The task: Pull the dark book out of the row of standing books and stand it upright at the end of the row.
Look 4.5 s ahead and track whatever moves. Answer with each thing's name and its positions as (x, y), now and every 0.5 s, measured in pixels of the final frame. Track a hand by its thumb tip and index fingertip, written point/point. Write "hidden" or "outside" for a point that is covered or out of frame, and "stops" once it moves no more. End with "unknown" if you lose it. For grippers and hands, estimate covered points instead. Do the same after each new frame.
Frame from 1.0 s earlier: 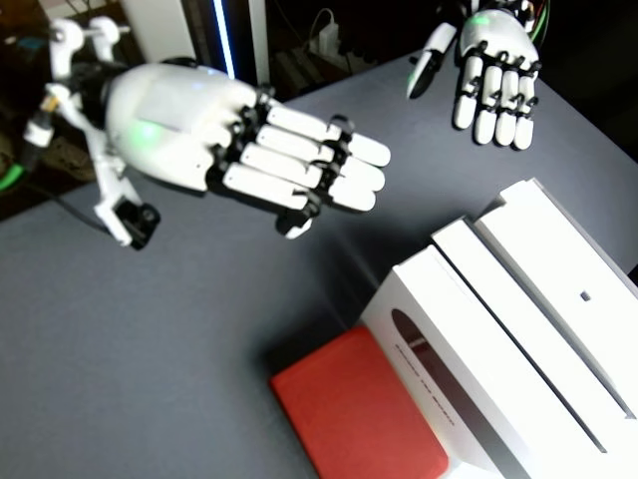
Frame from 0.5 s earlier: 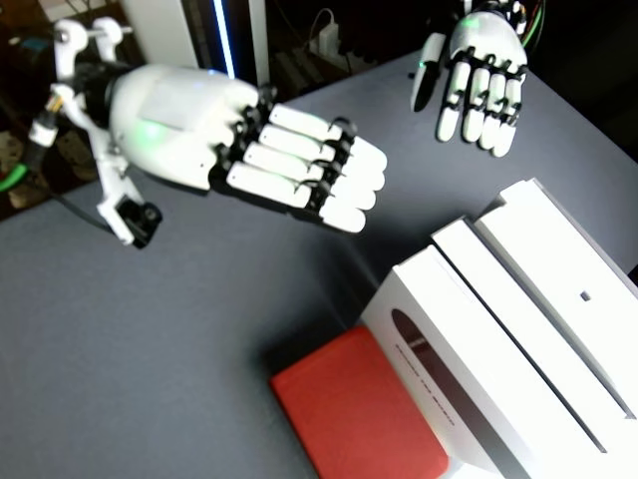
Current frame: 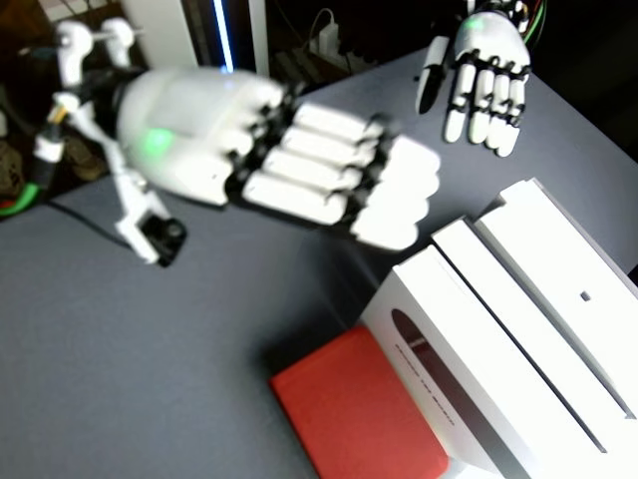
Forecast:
dark hardcover book: (492, 347) (492, 347) (492, 339) (491, 330) (475, 301) (435, 257) (401, 230) (374, 224) stops
left robot hand: (347, 210)/(437, 164) (393, 242)/(492, 212) (385, 227)/(490, 204) (377, 212)/(488, 195) (355, 174)/(467, 159) (313, 145)/(406, 139) (283, 122)/(366, 119) (282, 76)/(363, 82) (277, 111)/(382, 67) (225, 112)/(346, 47)
right robot hand: (421, 111)/(451, 140) (416, 108)/(447, 137) (416, 108)/(449, 137) (417, 108)/(450, 137) (417, 109)/(453, 138) (425, 105)/(464, 138) (425, 107)/(463, 140) (426, 108)/(465, 139) (426, 101)/(476, 124) (427, 75)/(501, 103)

